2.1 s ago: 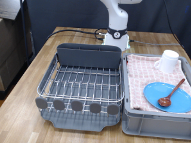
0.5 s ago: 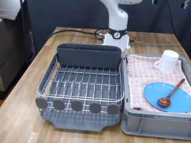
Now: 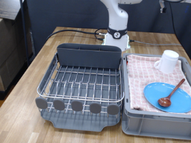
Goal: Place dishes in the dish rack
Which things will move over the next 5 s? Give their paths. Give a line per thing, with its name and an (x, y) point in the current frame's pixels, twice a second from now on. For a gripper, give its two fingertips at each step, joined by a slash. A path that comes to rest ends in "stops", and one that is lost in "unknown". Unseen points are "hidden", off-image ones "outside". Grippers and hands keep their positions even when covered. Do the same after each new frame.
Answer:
brown wooden spoon: (171, 94) (171, 94) (171, 94) (171, 94) (171, 94) (171, 94) (171, 94) (171, 94) (173, 94) (174, 95) (176, 90)
gripper: (164, 13)/(189, 17) (165, 22)/(190, 28) (166, 43)/(189, 50) (167, 50)/(190, 57) (168, 60)/(190, 68) (171, 69)/outside (168, 79)/(190, 88) (166, 86)/(187, 93) (165, 89)/(187, 96) (171, 91)/(181, 94) (174, 92)/(176, 93)

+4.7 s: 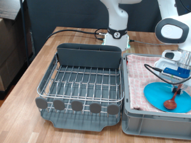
brown wooden spoon: (175, 95) (177, 86) (179, 78) (170, 70) (154, 62) (142, 53) (135, 46) (126, 41) (117, 36) (113, 36) (110, 38)
gripper: (173, 92)/(178, 94) (175, 91)/(177, 92) (178, 81)/(181, 82) (175, 71)/(178, 72) (158, 60)/(160, 62) (146, 50)/(147, 51) (140, 47)/(140, 48) (128, 40)/(128, 41) (117, 37)/(118, 38) (115, 36)/(115, 37) (113, 38)/(113, 39)

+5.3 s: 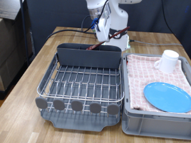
brown wooden spoon: (105, 41) (99, 44) (96, 51) stops
gripper: (109, 40)/(108, 41) (102, 43)/(102, 44) (99, 43)/(99, 46) (102, 40)/(100, 48) (107, 36)/(105, 45) (116, 31)/(120, 40) (119, 36)/(127, 43) (133, 39)/(148, 46) (147, 40)/(164, 48) (149, 54)/(167, 60) (148, 64)/(166, 68)

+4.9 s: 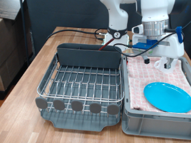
blue plate: (169, 98) (169, 98) (169, 98) (169, 98) (169, 98) (170, 98) (174, 98) (173, 97) (170, 92) (166, 85) (159, 75)
gripper: (148, 64)/(165, 68) (148, 69)/(166, 72) (147, 76)/(164, 79) (147, 80)/(164, 84) (148, 84)/(165, 87) (150, 86)/(161, 87) (154, 87)/(155, 87) (153, 85)/(154, 85) (152, 76)/(153, 76) (150, 67)/(150, 67) (145, 57)/(146, 58)

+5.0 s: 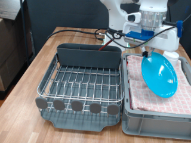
blue plate: (159, 75) (161, 57) (152, 54) (120, 45) (92, 37) (80, 34) (65, 32) (61, 37) (64, 45) (65, 52) (65, 58)
gripper: (145, 57)/(146, 58) (149, 38)/(149, 38) (143, 34)/(144, 34) (115, 23)/(115, 23) (83, 13)/(84, 14) (76, 10)/(77, 10) (60, 8)/(60, 8) (56, 15)/(57, 15) (59, 25)/(60, 25) (62, 34)/(62, 34) (61, 39)/(61, 40)

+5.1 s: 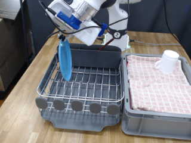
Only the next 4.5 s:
blue plate: (65, 59) (61, 62) (59, 65) (59, 68) (58, 69) (55, 71) stops
gripper: (61, 40)/(61, 41) (57, 43)/(57, 43) (54, 46)/(54, 47) (54, 50)/(54, 50) (52, 48)/(56, 51) (50, 41)/(63, 50) (52, 29)/(73, 40) (59, 26)/(81, 36) (85, 25)/(107, 33) (114, 23)/(137, 29)

